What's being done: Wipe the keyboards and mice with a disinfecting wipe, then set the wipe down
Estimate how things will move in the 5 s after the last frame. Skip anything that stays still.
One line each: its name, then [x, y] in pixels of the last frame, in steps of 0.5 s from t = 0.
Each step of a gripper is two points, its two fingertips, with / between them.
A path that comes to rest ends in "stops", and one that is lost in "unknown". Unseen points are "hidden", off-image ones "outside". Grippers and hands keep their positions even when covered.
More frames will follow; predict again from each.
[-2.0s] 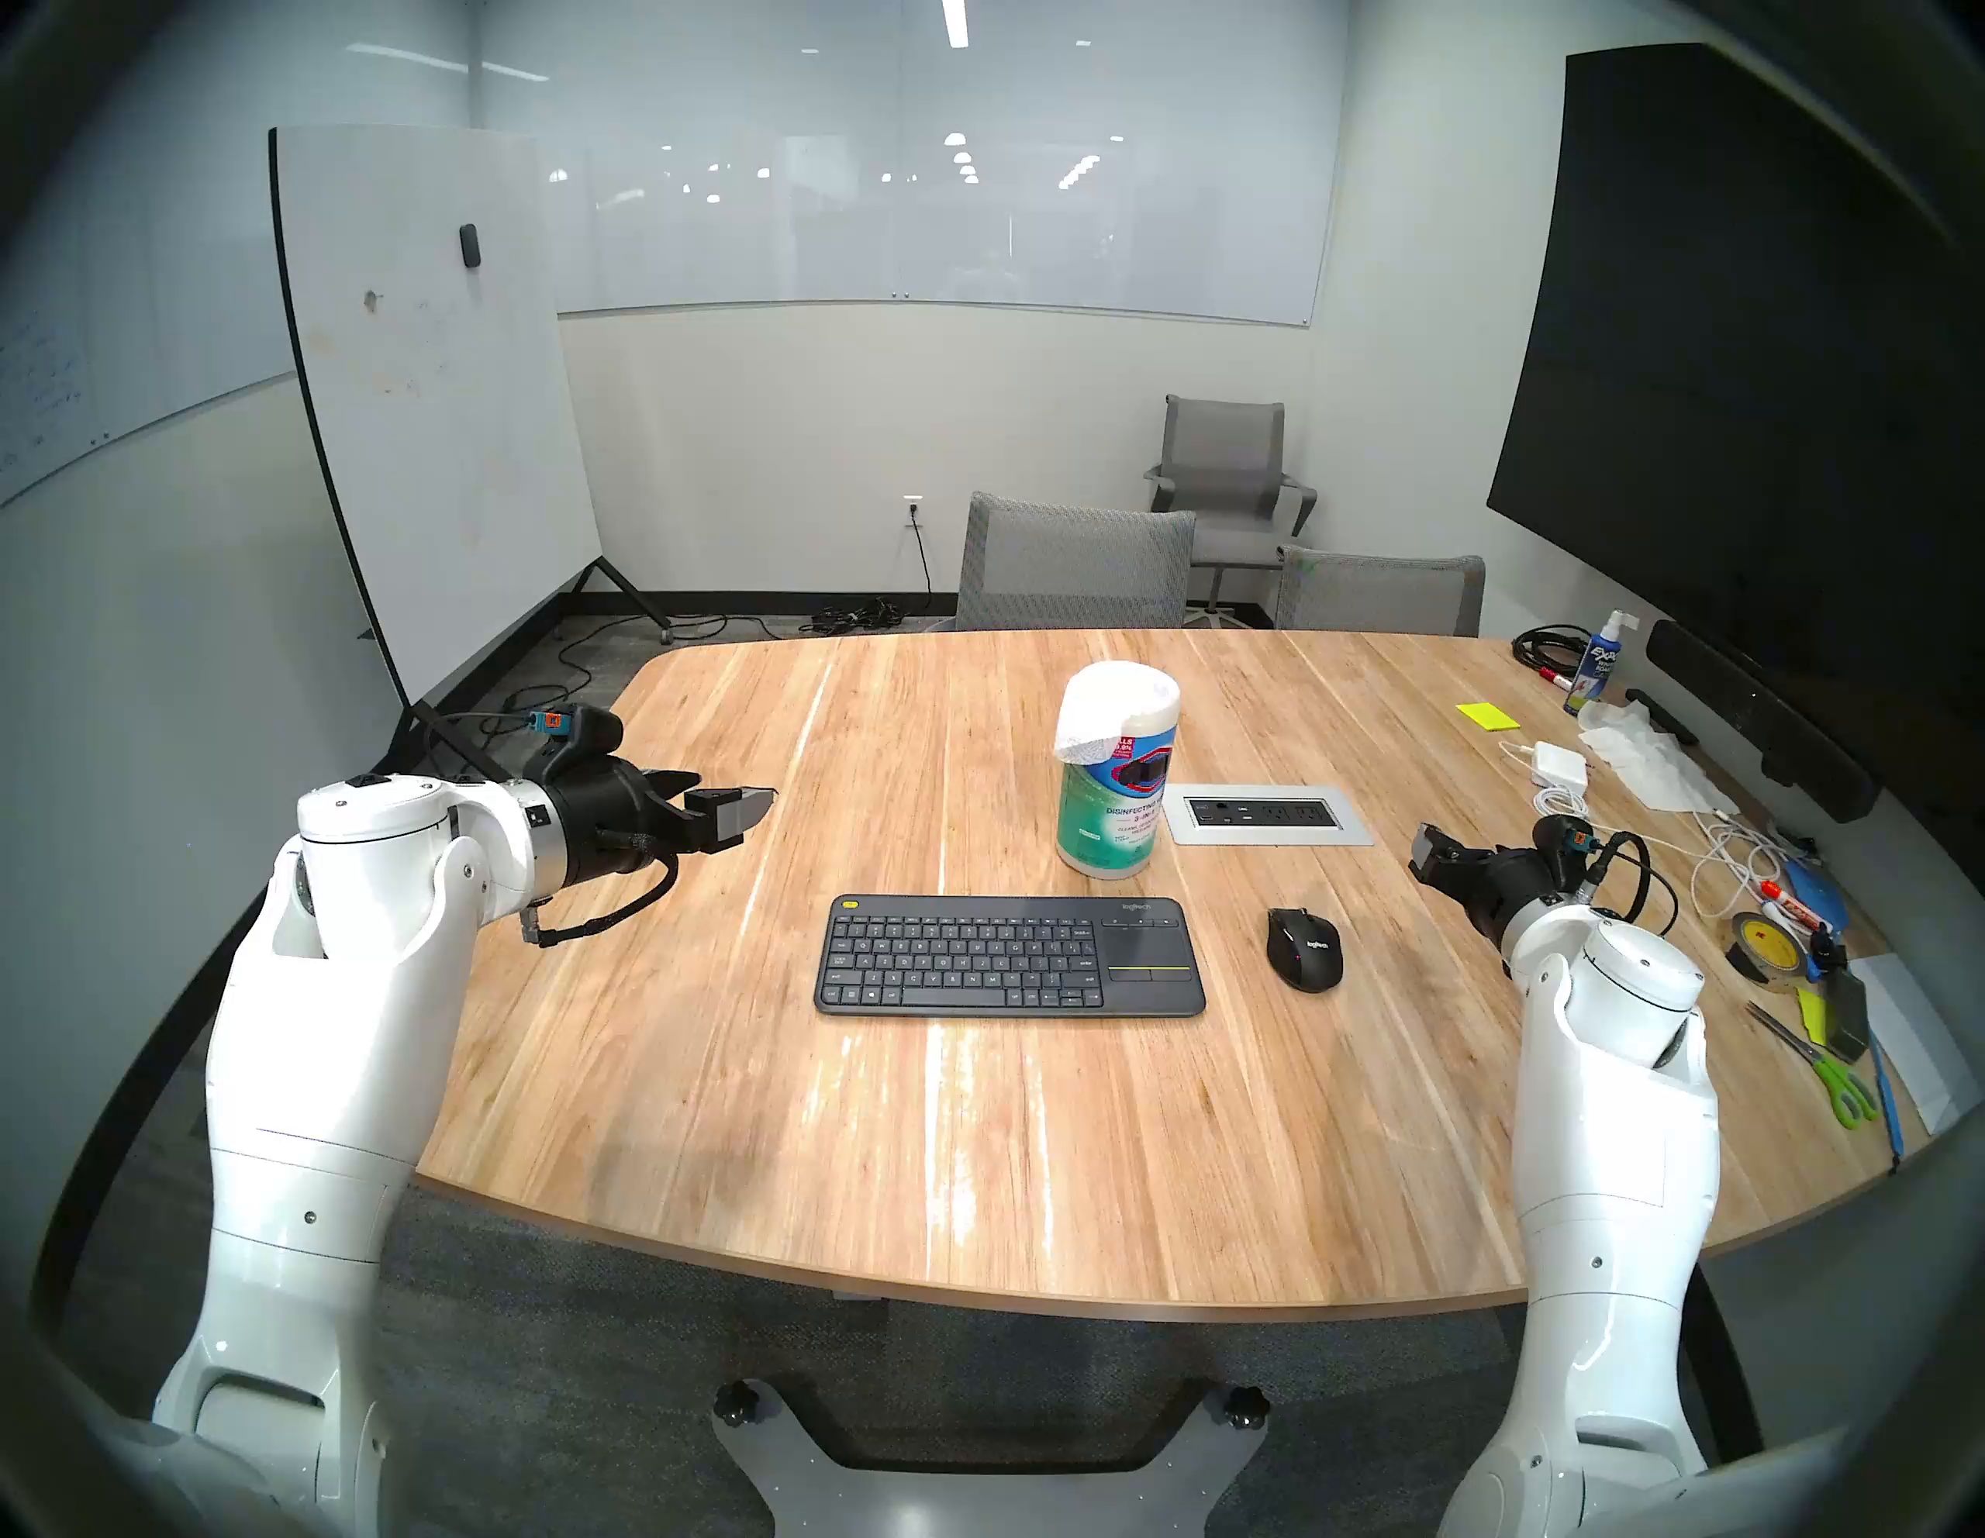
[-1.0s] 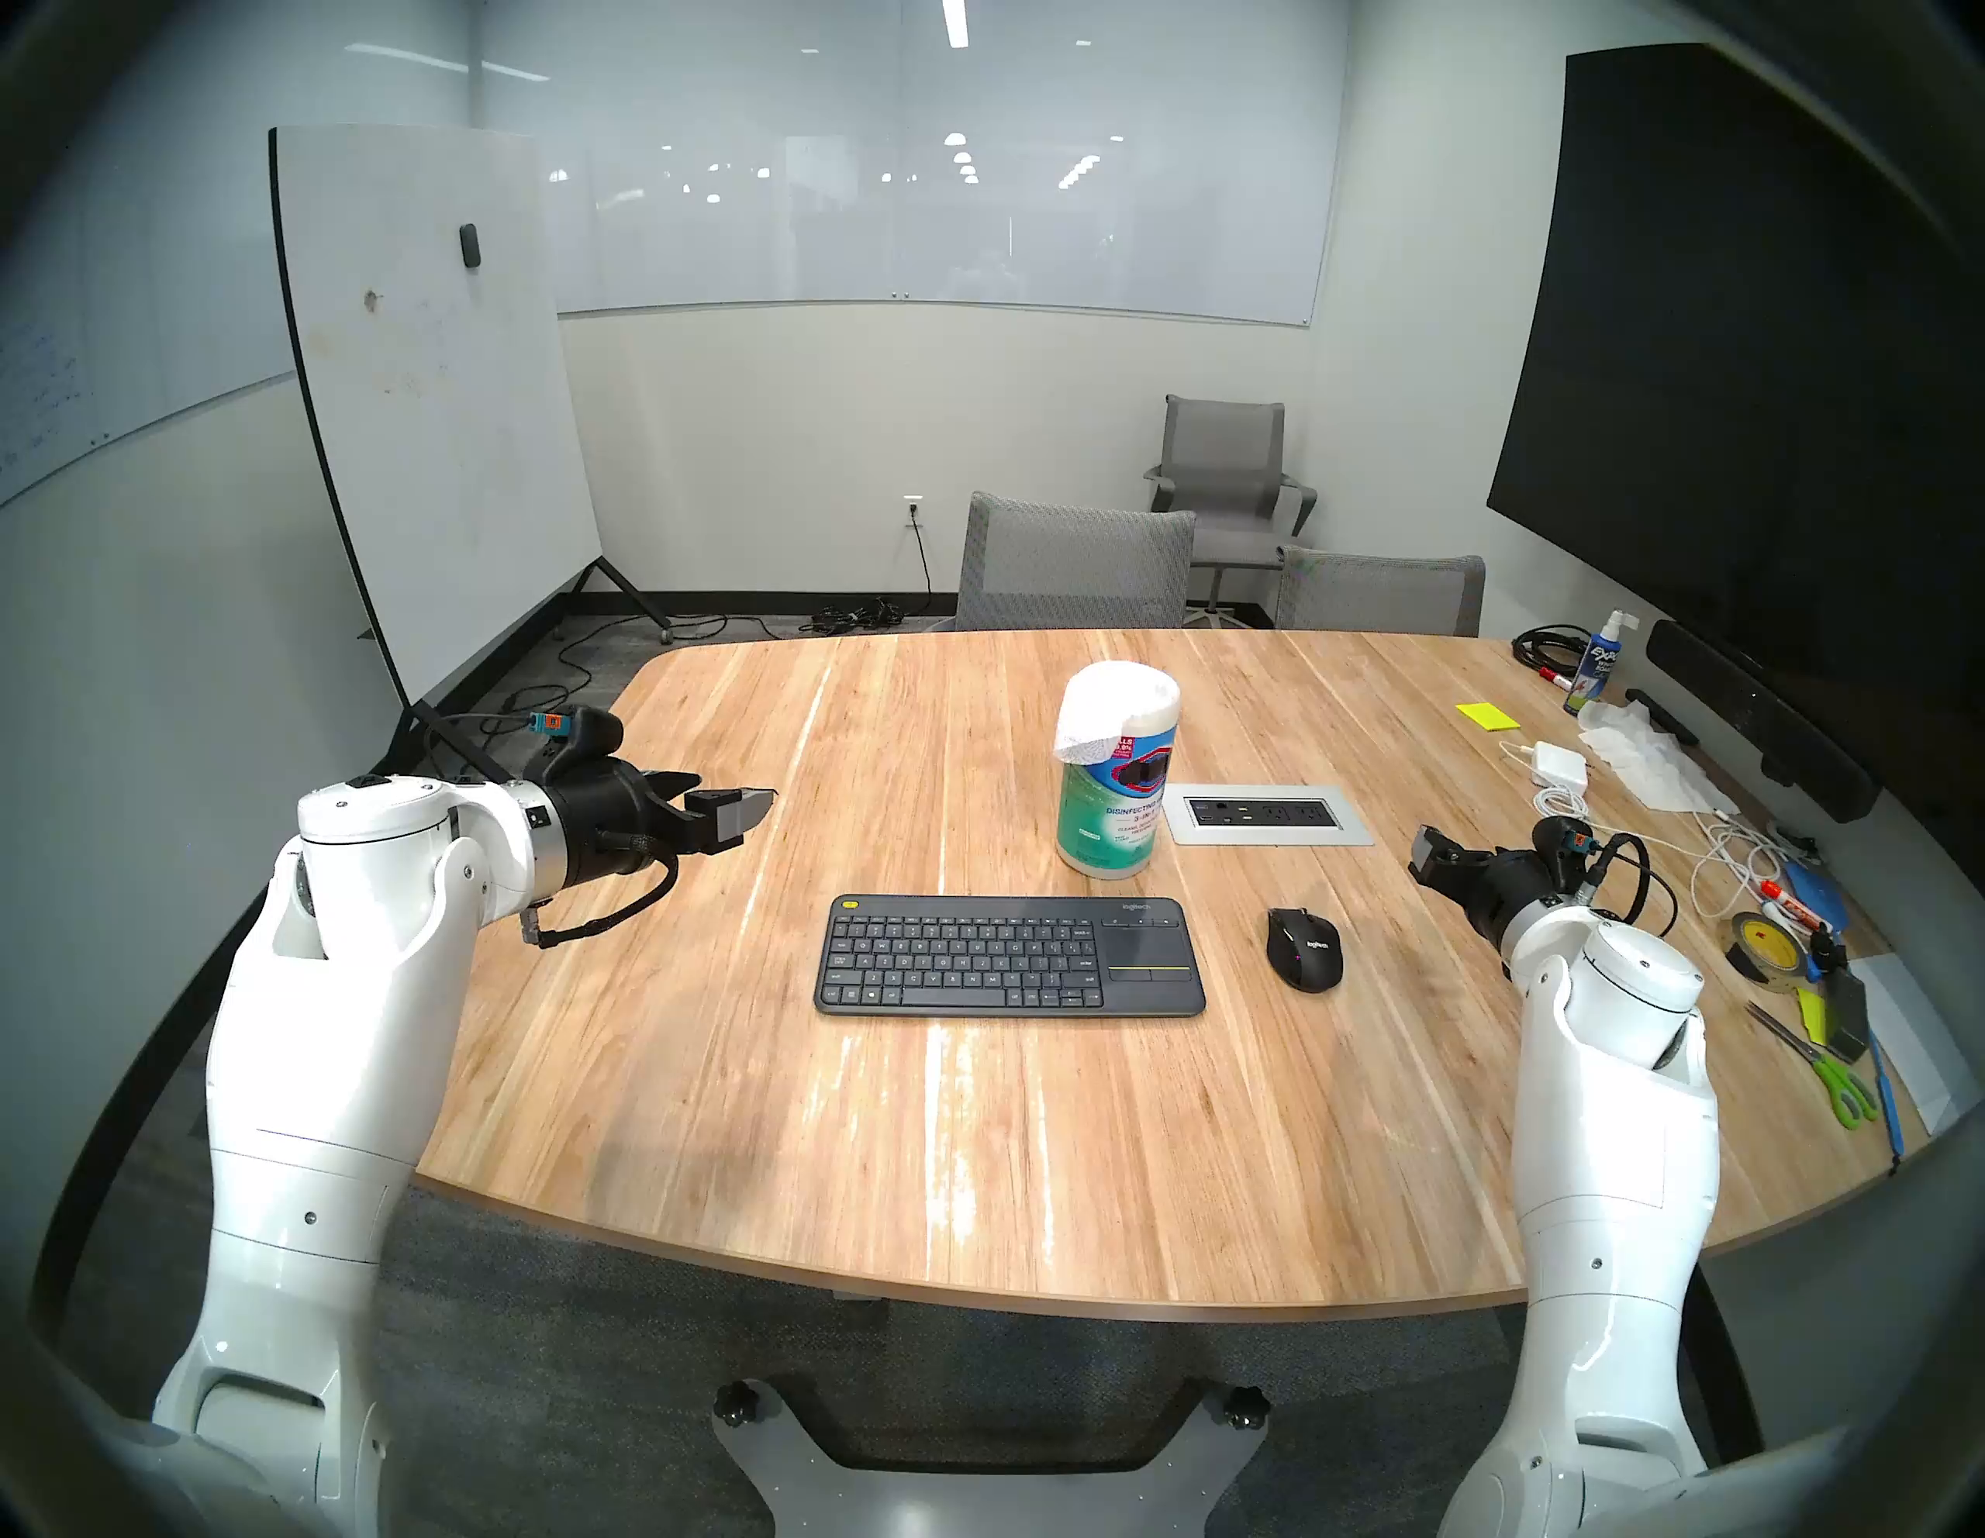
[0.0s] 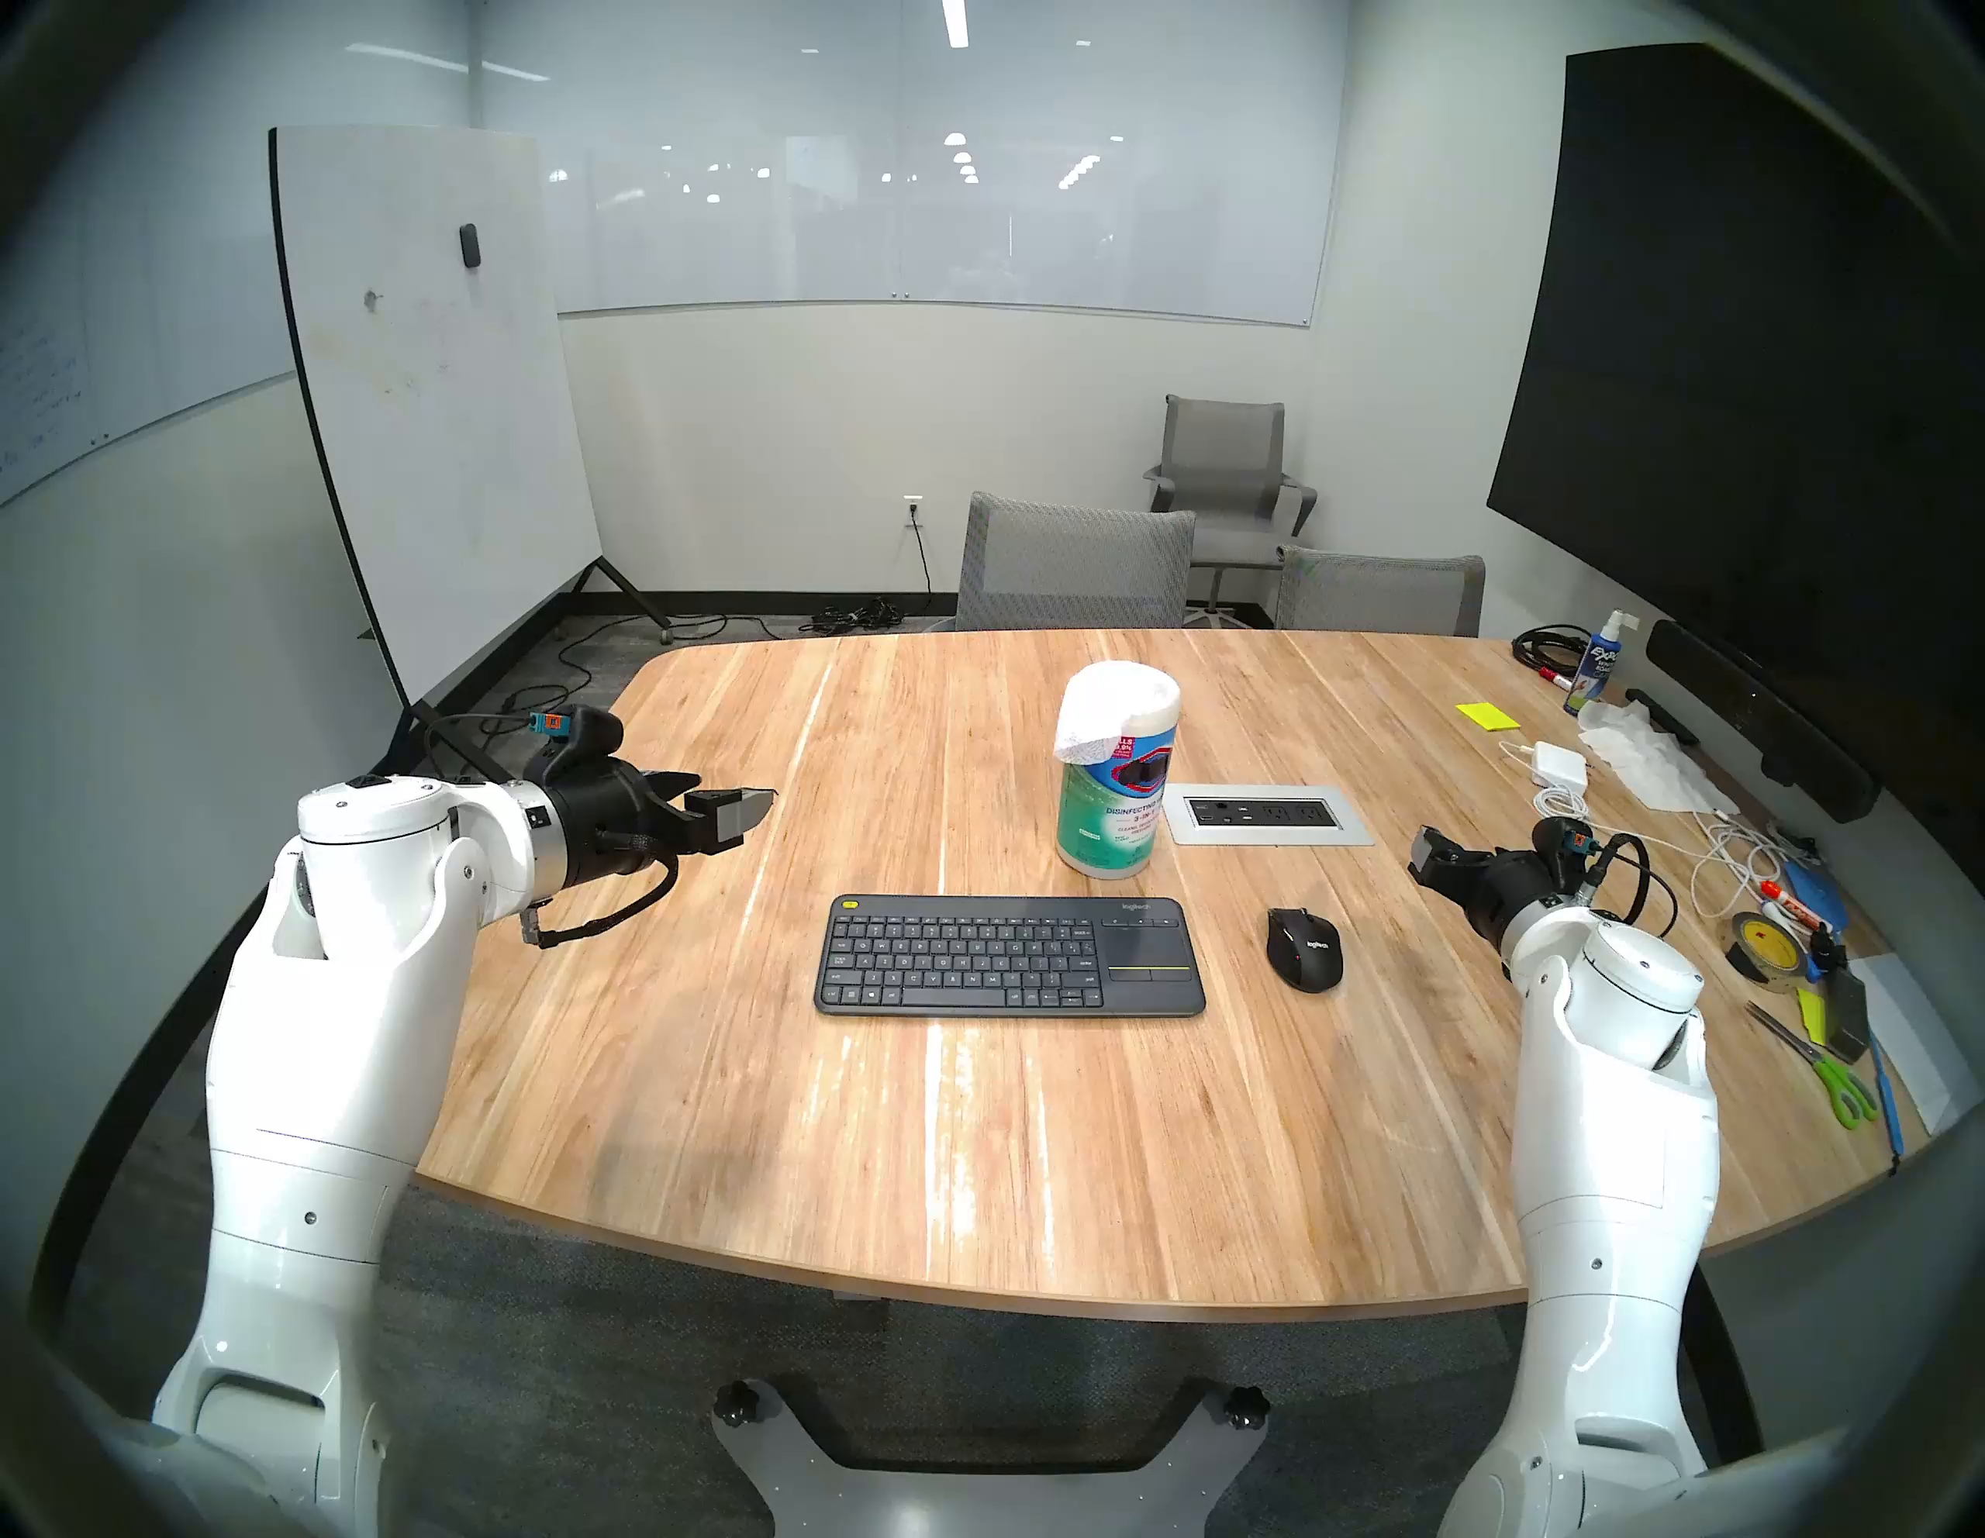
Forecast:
robot's left gripper: [703, 775]/[772, 788] [721, 775]/[789, 787] [757, 777]/[823, 789] [799, 788]/[861, 811] [828, 799]/[886, 830] [861, 773]/[916, 807] [899, 749]/[954, 784] [927, 735]/[982, 769] [960, 754]/[1016, 788] [990, 749]/[1045, 782] [1006, 732]/[1059, 767]

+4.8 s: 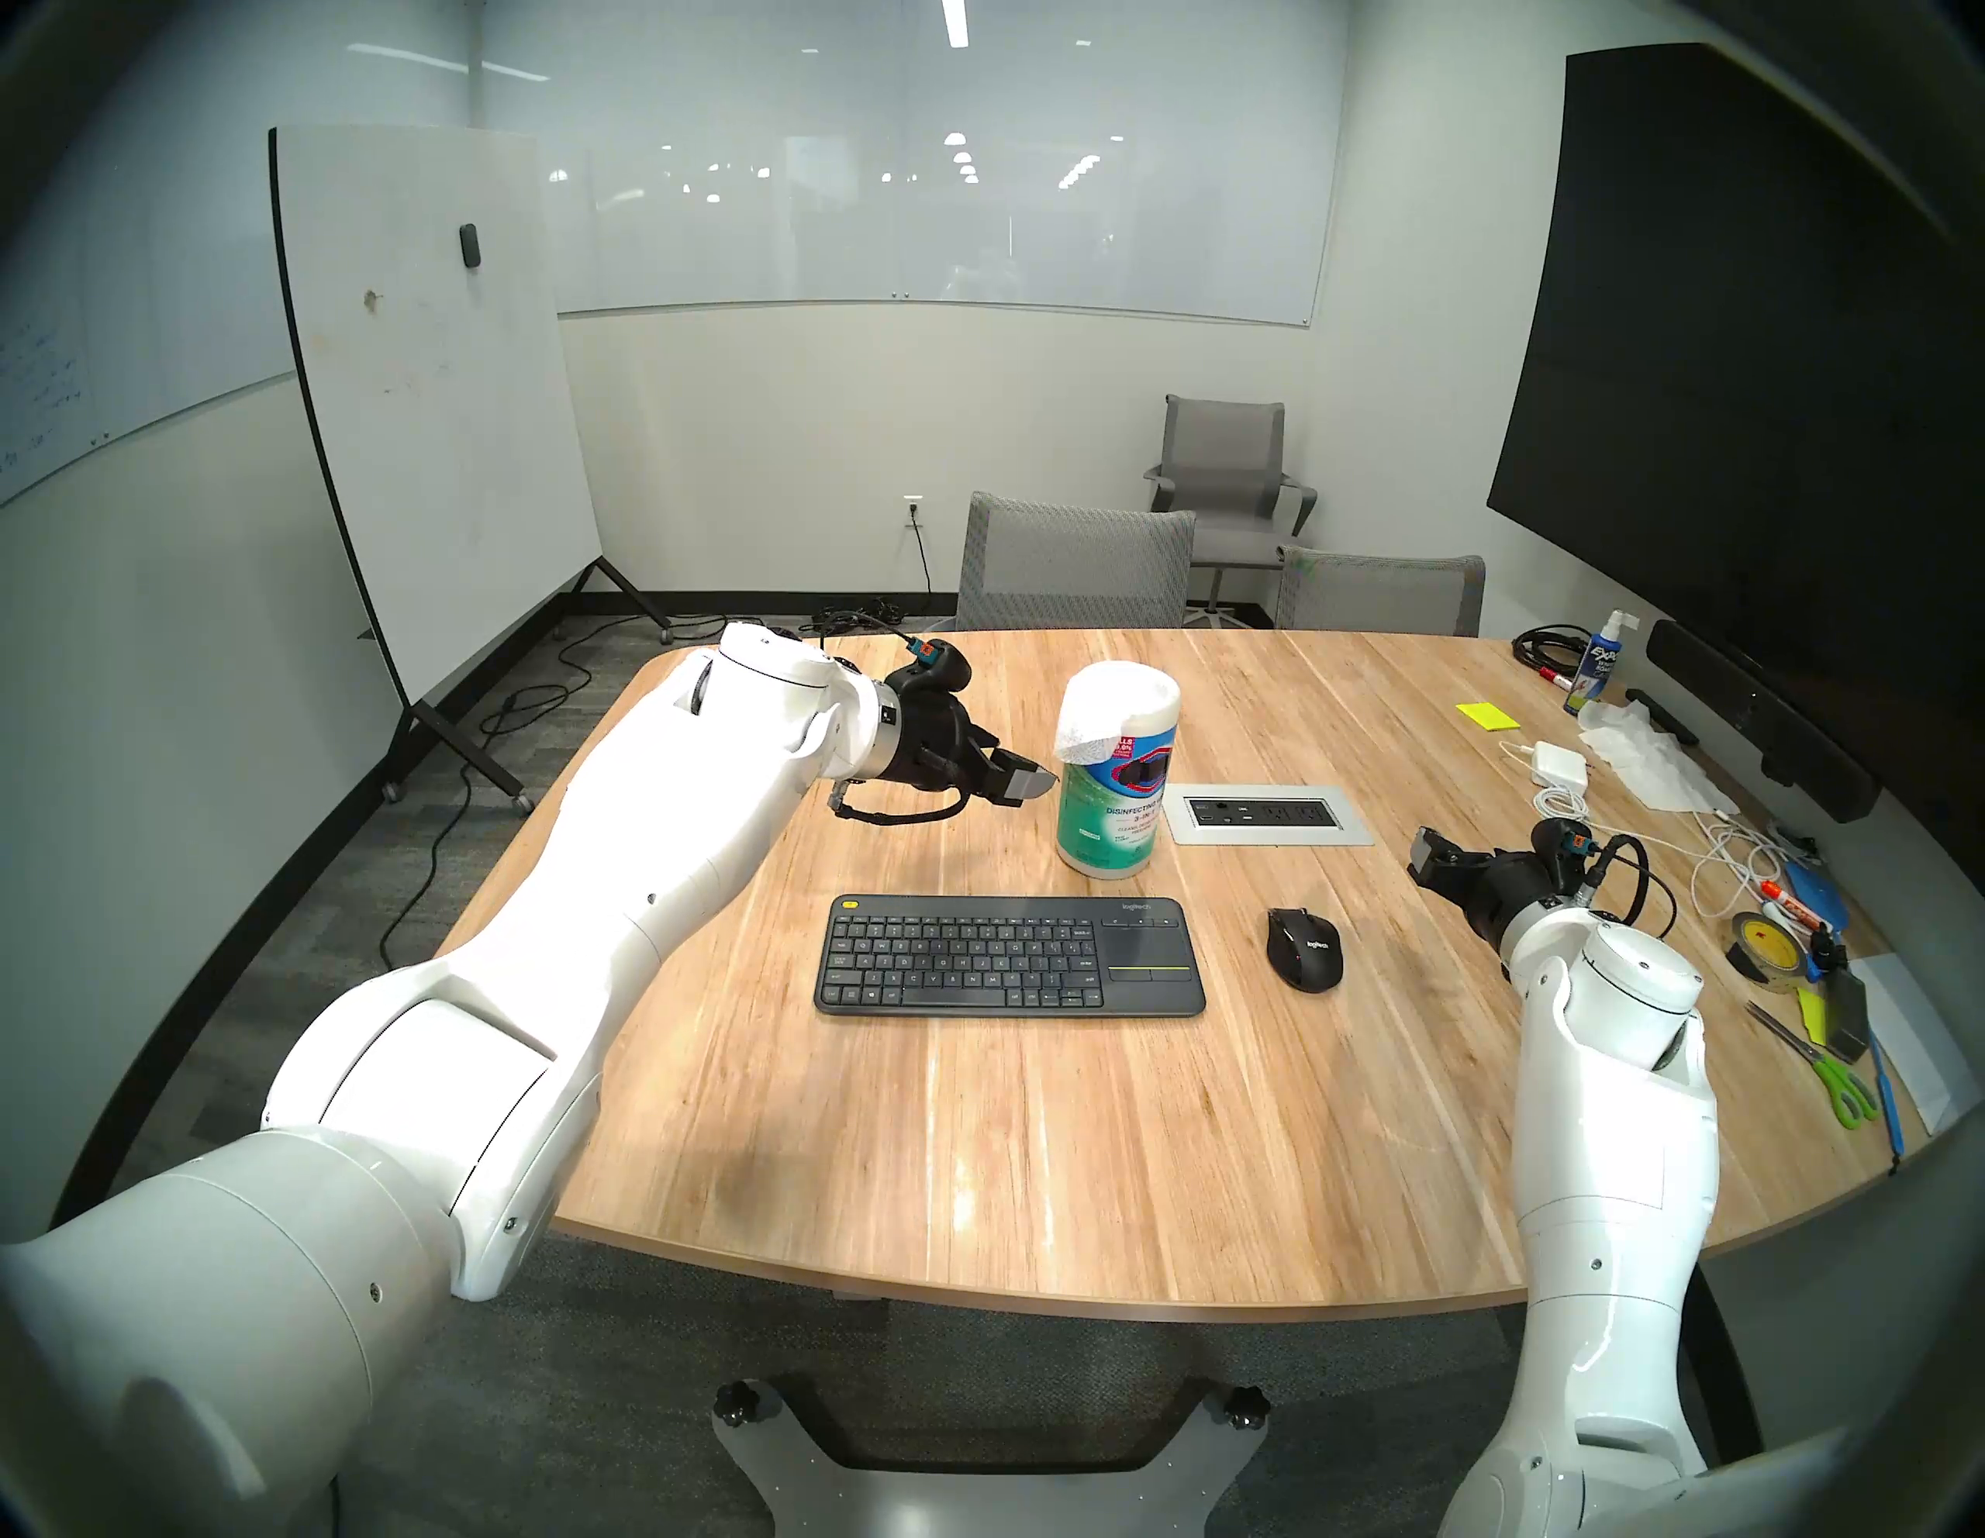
robot's left gripper: [1003, 739]/[1057, 773] [1007, 725]/[1059, 760] [1023, 715]/[1072, 751] [1041, 712]/[1088, 746] [1053, 713]/[1100, 748] [1062, 719]/[1107, 754] [1069, 724]/[1112, 758] [1092, 729]/[1103, 738] [1098, 732]/[1099, 734] [1082, 737]/[1083, 738] [1064, 710]/[1066, 712]

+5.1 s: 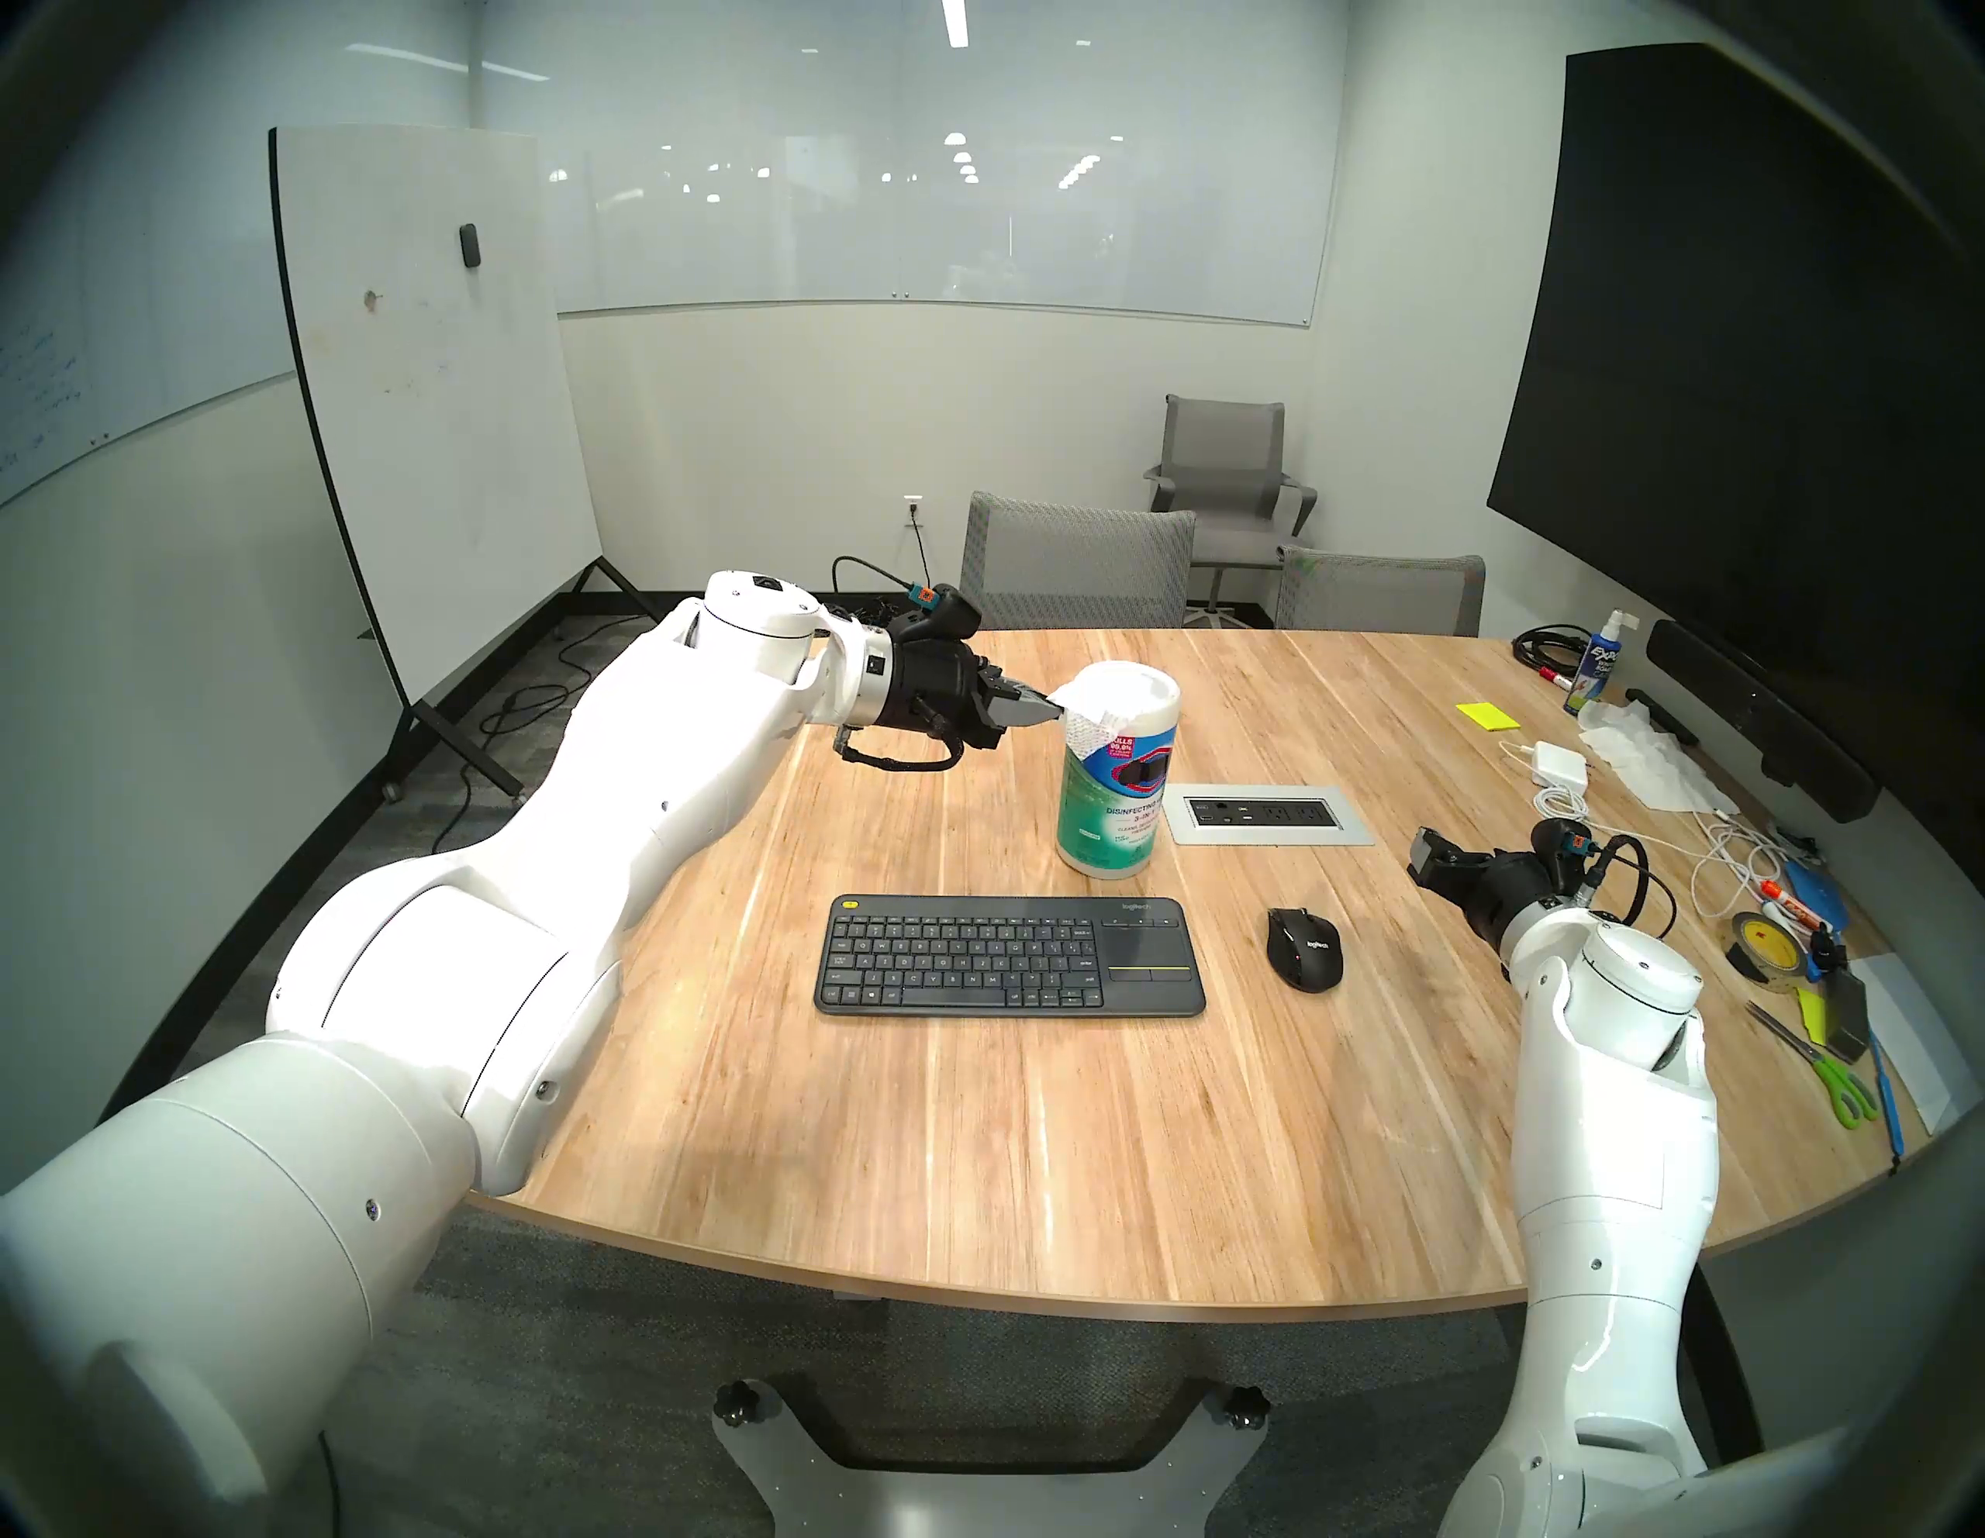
white disinfecting wipe: [1092, 710] [1089, 716] [1064, 729] [1002, 782] [940, 836] [869, 868] [833, 878] [833, 900] [840, 912] [847, 920] [855, 929]
robot's left gripper: [1062, 704]/[1063, 705] [1057, 716]/[1058, 717] [1024, 725]/[1025, 727] [984, 738]/[985, 741] [942, 766]/[943, 768] [859, 786]/[860, 788] [820, 803]/[822, 805] [829, 831]/[830, 833] [840, 847]/[842, 849] [876, 874]/[878, 875] [869, 888]/[871, 889]

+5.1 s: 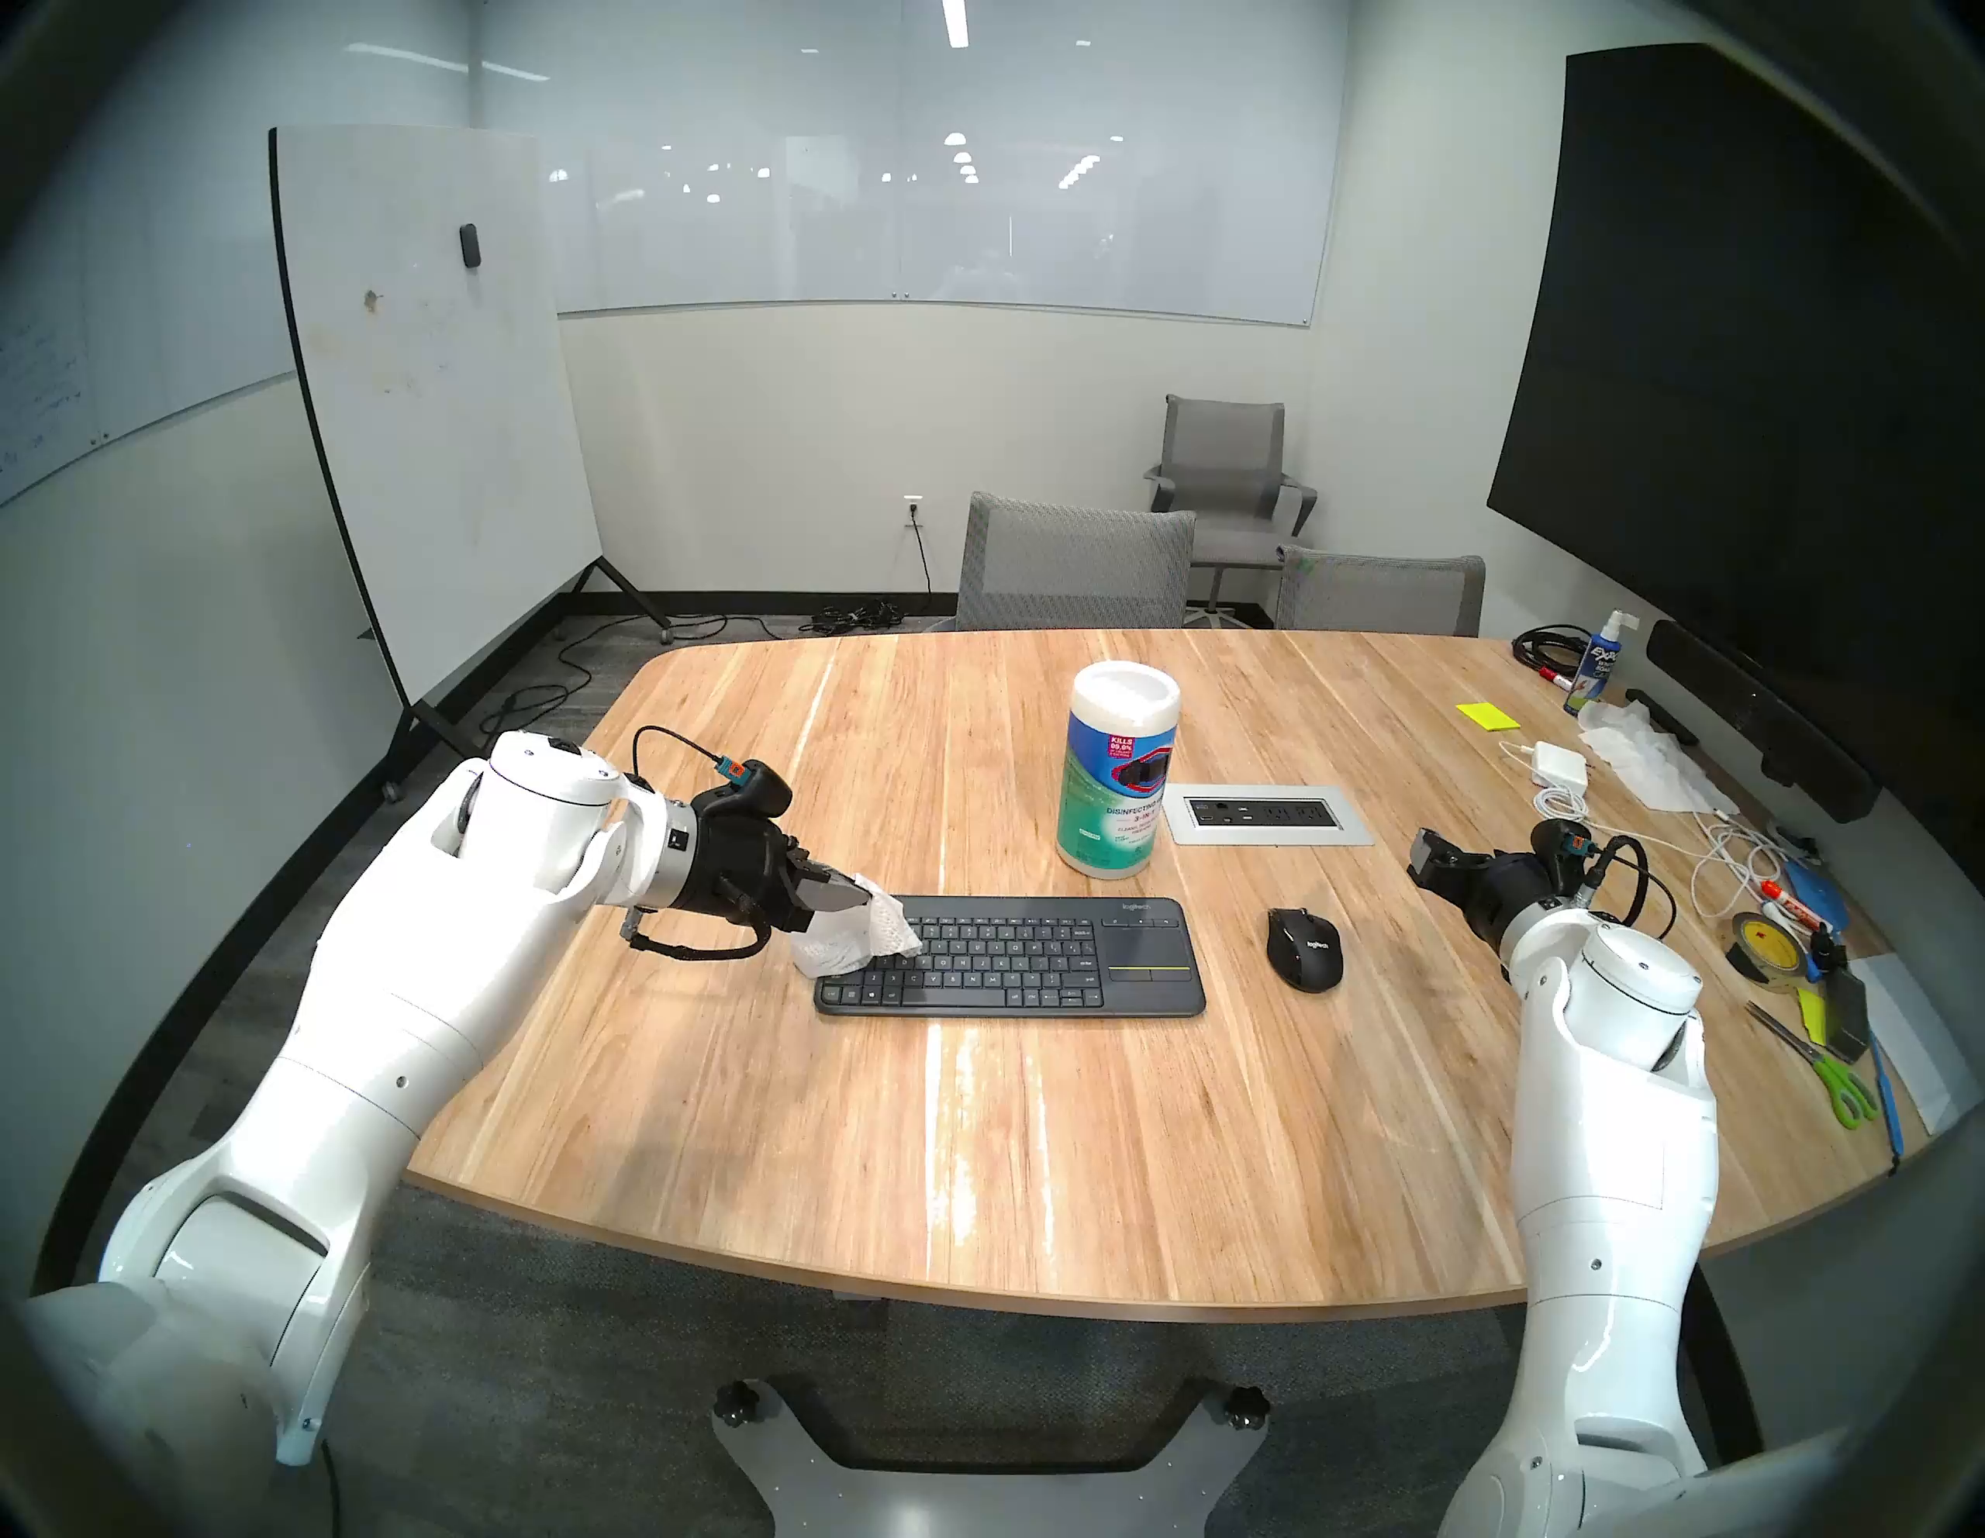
white disinfecting wipe: [856, 930] [869, 943] [881, 956] [889, 961] [897, 958] [909, 953] [915, 945] [922, 938] [937, 932] [942, 923] [963, 905]
robot's left gripper: [868, 890]/[870, 892] [869, 928]/[870, 930] [890, 960]/[892, 961] [896, 977]/[897, 979] [902, 977]/[903, 979] [925, 962]/[926, 963] [935, 952]/[936, 953] [959, 929]/[961, 930] [995, 927]/[996, 929] [998, 914]/[999, 915] [1017, 881]/[1018, 883]

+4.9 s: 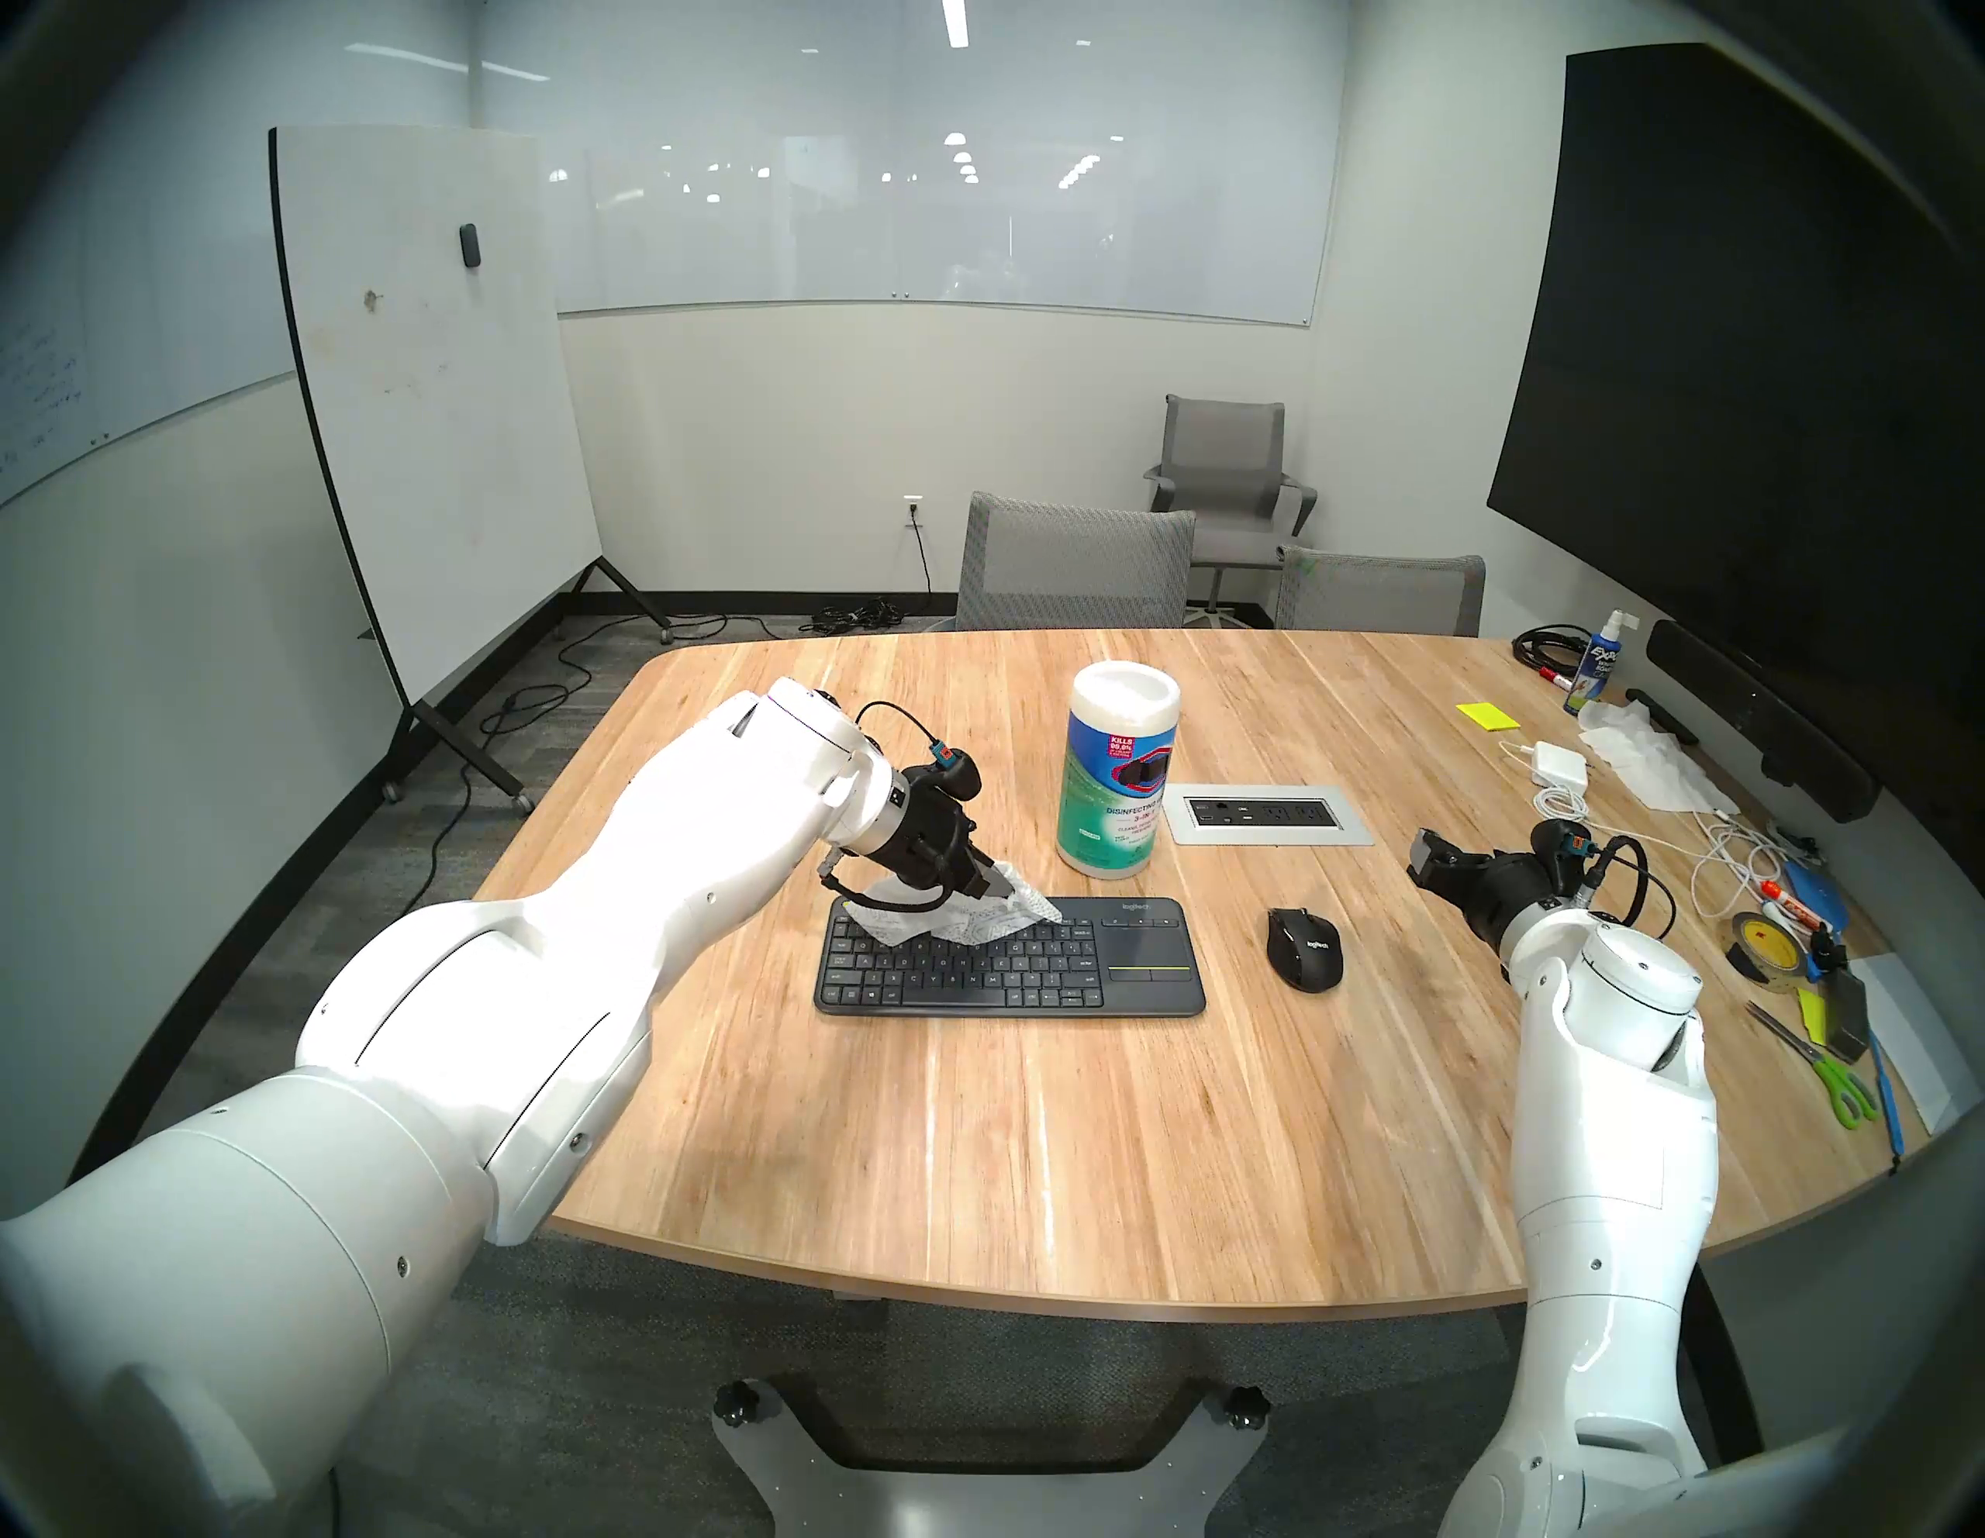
white disinfecting wipe: [952, 908] [1005, 893] [1036, 863] [1058, 853] [1047, 852] [1044, 892] [1056, 916] [1068, 941] [1076, 946] stops
robot's left gripper: [1012, 886]/[1013, 887] [1049, 865]/[1051, 866] [1069, 826]/[1070, 827] [1076, 795]/[1077, 796] [1057, 802]/[1059, 804] [1055, 850]/[1056, 851] [1057, 903]/[1059, 904] [1059, 936]/[1060, 937] [1078, 938]/[1080, 939] [1099, 934]/[1101, 935] [1117, 920]/[1118, 922]

